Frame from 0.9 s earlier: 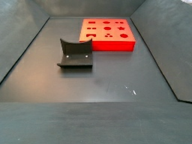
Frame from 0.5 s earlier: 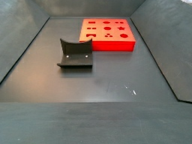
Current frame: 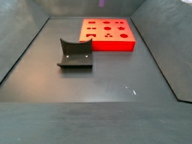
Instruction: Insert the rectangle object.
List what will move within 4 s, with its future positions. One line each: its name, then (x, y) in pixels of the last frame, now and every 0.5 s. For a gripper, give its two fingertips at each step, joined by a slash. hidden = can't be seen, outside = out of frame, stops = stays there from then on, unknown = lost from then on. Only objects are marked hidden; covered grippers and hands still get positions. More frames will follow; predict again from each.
purple rectangular peg: (102, 2) (99, 7) (98, 7) (98, 8) (95, 9) (92, 10) (91, 11) (91, 13) (91, 14)
robot gripper: outside outside outside (100, 2)/(96, 1) (97, 3)/(94, 2) (93, 5)/(91, 4) (92, 7)/(90, 6) (91, 10)/(90, 8) (91, 12)/(91, 10)

